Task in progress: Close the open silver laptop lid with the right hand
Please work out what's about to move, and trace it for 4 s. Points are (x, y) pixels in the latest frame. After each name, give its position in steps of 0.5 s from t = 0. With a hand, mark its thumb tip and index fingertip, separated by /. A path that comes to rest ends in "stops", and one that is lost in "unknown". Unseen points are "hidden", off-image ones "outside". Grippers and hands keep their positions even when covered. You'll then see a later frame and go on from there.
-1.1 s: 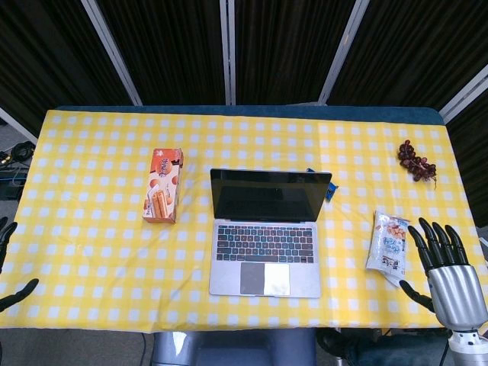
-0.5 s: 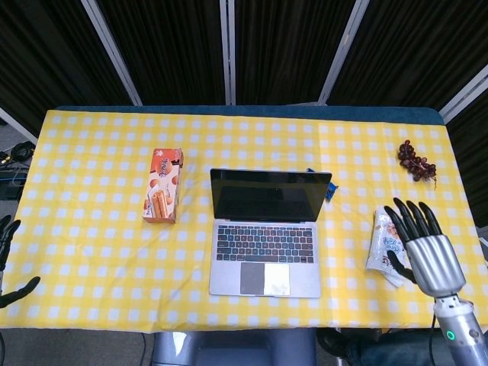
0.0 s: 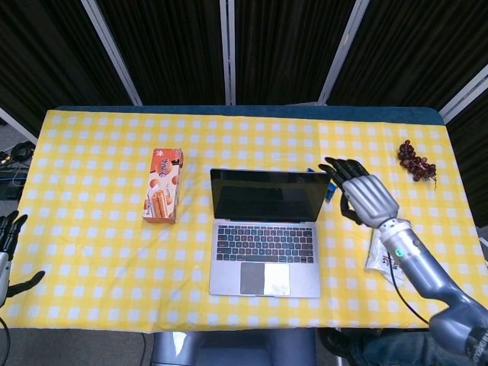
silver laptop: (268, 233) (268, 233) (267, 234) (265, 240) (262, 257) (261, 262) stops
right robot hand: (342, 211)/(319, 165) (317, 191)/(295, 157) (305, 190)/(286, 168) (302, 200)/(282, 179) (295, 228)/(272, 207) (294, 266)/(268, 249) (293, 281)/(276, 272) (299, 283)/(284, 276) (303, 280)/(286, 271)

